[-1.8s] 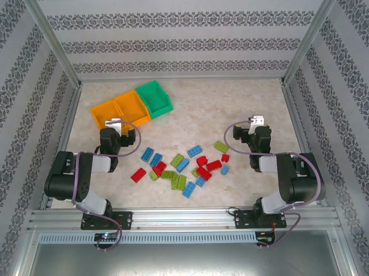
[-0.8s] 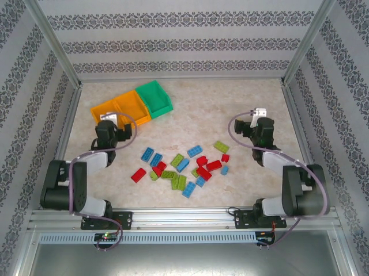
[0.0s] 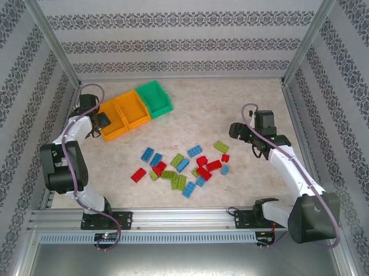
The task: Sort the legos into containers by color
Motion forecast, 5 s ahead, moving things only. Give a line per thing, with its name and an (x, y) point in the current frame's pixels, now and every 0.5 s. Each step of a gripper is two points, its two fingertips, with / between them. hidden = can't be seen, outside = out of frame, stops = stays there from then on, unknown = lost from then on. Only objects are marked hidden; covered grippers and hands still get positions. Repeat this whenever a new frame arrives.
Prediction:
orange and green three-bin tray: (132, 110) (133, 110) (153, 113) (170, 119) (175, 121) stops
robot's left gripper: (89, 131)/(103, 123) (99, 130)/(104, 127) (115, 128)/(117, 127) (134, 127)/(137, 127) (136, 127)/(142, 127) (134, 129)/(143, 128) (132, 128)/(142, 127) (132, 130)/(142, 129) (132, 131)/(142, 130) stops
robot's right gripper: (233, 129)/(250, 133) (230, 137)/(247, 141) (225, 144)/(242, 148) (218, 146)/(236, 146) (217, 144)/(234, 148) (213, 146)/(231, 153) (214, 146)/(232, 153) (214, 148)/(232, 153) (214, 147)/(233, 146) (217, 152)/(228, 146) (220, 150)/(225, 147)

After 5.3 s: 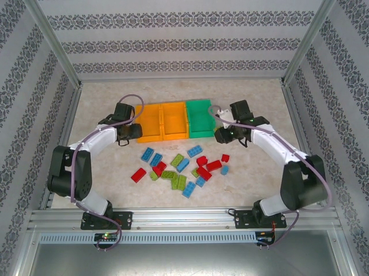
long green brick: (220, 132) (204, 129) (187, 127) (174, 125) stops
long blue brick: (148, 154) (148, 154) (148, 154) (148, 154) (148, 154) hidden hidden hidden (203, 118) (204, 118) hidden
robot's left gripper: (128, 134)/(138, 132) (124, 133)/(136, 131) (132, 138)/(144, 137) (140, 150)/(152, 151) (142, 153)/(152, 154) (145, 155)/(150, 155) (147, 153)/(151, 153) (185, 121)/(188, 122) (200, 116)/(204, 117) (197, 118)/(205, 118) (189, 120)/(198, 120)
robot's right gripper: (217, 137)/(222, 135) (174, 112)/(178, 112) (172, 119)/(177, 121) (169, 120)/(179, 122) (169, 113)/(180, 116) (194, 117)/(205, 120) (216, 124)/(228, 128) (223, 141)/(236, 145) (222, 155)/(235, 159) (219, 158)/(230, 161) (222, 157)/(228, 158)

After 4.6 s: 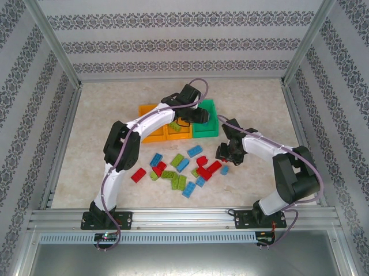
small red brick: (224, 158) hidden hidden (154, 119) hidden hidden hidden hidden hidden (149, 132) (149, 132)
long blue brick: (156, 160) (156, 160) (156, 160) (156, 160) (156, 160) (156, 160) (156, 160) (160, 152) (165, 142) (196, 115) (200, 116)
robot's left gripper: (197, 119)/(205, 119) (184, 121)/(195, 122) (138, 132)/(155, 128) (127, 153)/(144, 149) (145, 158)/(158, 157) (152, 154)/(163, 155) (154, 156)/(164, 157) (155, 156)/(161, 157) (166, 137)/(171, 138) (198, 112)/(203, 112) (196, 110)/(208, 110)
robot's right gripper: (220, 158)/(231, 161) (220, 154)/(226, 155) (181, 123)/(186, 124) (153, 118)/(158, 119) (150, 119)/(158, 121) (160, 116)/(169, 119) (203, 118)/(213, 123) (227, 123)/(238, 130) (228, 129)/(239, 136) (219, 145)/(232, 149) (206, 151)/(223, 150)

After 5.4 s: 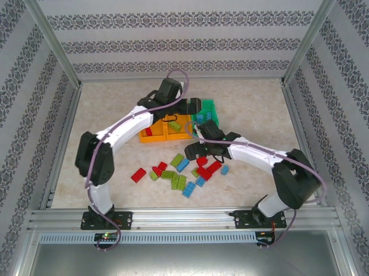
robot's left gripper: (179, 106)/(198, 106) (159, 121)/(178, 119) (148, 121)/(167, 117) (148, 122)/(167, 118) (148, 129)/(167, 126) (157, 134)/(175, 137) (157, 145)/(174, 150) (160, 163)/(175, 170) (162, 177)/(179, 180) (160, 176)/(180, 178) (159, 176)/(178, 178)
robot's right gripper: (190, 153)/(207, 147) (186, 154)/(203, 148) (189, 156)/(201, 150) (193, 153)/(203, 149) (205, 122)/(216, 121) (202, 114)/(213, 115) (196, 112)/(212, 113) (202, 115)/(219, 116) (204, 119)/(221, 121) (207, 121)/(224, 123) (209, 121)/(225, 123)

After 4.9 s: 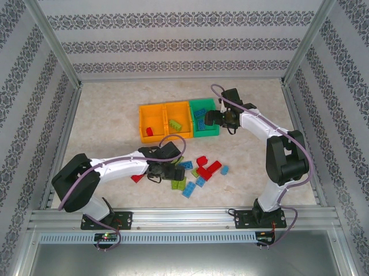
long red brick: (204, 173) (204, 173) (204, 173) (204, 173) (204, 173) (204, 173) (204, 173) (204, 174) (203, 171) (174, 138) (159, 120)
long green brick: (182, 183) (182, 186) (182, 189) (181, 190) stops
robot's left gripper: (160, 174)/(179, 176) (159, 176)/(177, 178) (161, 175)/(175, 176) (162, 167)/(175, 168) (168, 129)/(181, 131) (175, 113)/(188, 114) (174, 116)/(189, 118) (172, 115)/(189, 116) (148, 114)/(167, 112) (132, 137)/(152, 135) (131, 163)/(149, 155)
robot's right gripper: (209, 121)/(225, 123) (210, 122)/(226, 125) (211, 124)/(227, 126) (211, 126)/(228, 129) (211, 133)/(228, 133) (203, 153)/(220, 148) (197, 171)/(211, 164) (197, 175)/(209, 168) (199, 171)/(204, 167) (170, 133)/(175, 131) (155, 117)/(160, 117)

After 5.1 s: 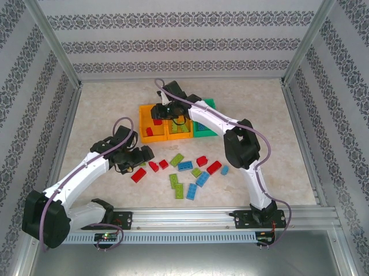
long red brick: (157, 118) (154, 121) (152, 124) stops
red sloped brick: (153, 166) (153, 166) (153, 166) (153, 166) (153, 163) (154, 148) (154, 133) (155, 122) (157, 128) stops
robot's left gripper: (134, 167)/(151, 158) (140, 174)/(155, 165) (147, 173)/(159, 166) (149, 171)/(160, 166) (151, 171)/(159, 167) (153, 168)/(157, 166) (153, 132)/(157, 130) (153, 121)/(158, 120) (145, 122)/(159, 119) (133, 126)/(150, 120) (121, 138)/(140, 131)
robot's right gripper: (154, 116)/(159, 116) (150, 116)/(161, 116) (158, 113)/(169, 114) (170, 112)/(181, 114) (173, 111)/(184, 112) (175, 111)/(186, 113) (176, 128)/(187, 127) (163, 152)/(175, 146) (157, 167)/(167, 157) (159, 169)/(166, 162) (159, 164)/(163, 160)

